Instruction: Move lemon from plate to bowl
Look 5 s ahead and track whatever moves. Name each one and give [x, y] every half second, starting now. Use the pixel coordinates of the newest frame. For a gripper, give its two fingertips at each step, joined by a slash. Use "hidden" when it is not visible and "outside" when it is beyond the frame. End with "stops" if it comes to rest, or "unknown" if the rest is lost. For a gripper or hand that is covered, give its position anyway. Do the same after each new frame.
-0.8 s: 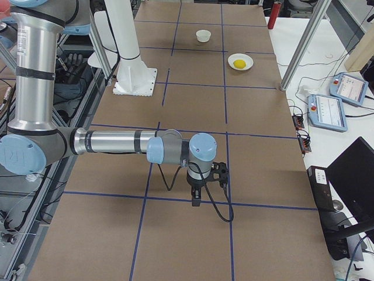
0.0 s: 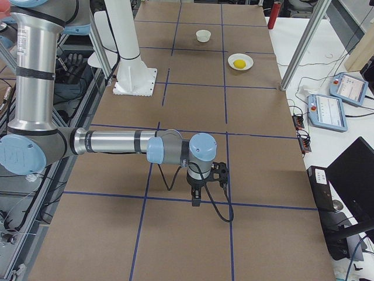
yellow lemon: [240, 64] [240, 64] [240, 64] [240, 64] [240, 64] [240, 64] [240, 64] [240, 61] [242, 54] [239, 47] [226, 37]
right gripper: outside [228, 9]/[228, 6] [234, 27]/[233, 23] [239, 46]/[239, 42] [243, 62]/[243, 58] [241, 65]/[241, 61] [239, 67]/[239, 63] [239, 65]/[239, 61] [241, 58]/[241, 54] [238, 50]/[238, 47] [225, 40]/[225, 37]

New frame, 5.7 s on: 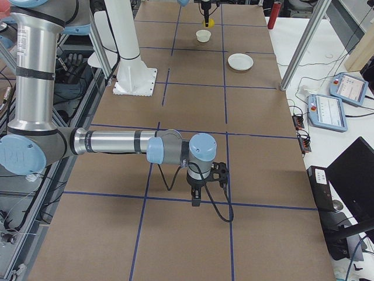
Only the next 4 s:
yellow lemon: [209, 23] [206, 27] [204, 31] [203, 34] stops
right gripper: [207, 26]/[207, 23] [205, 30]/[205, 26] [204, 33]/[204, 29] [204, 30]/[204, 26] [207, 16]/[207, 13] outside outside outside outside

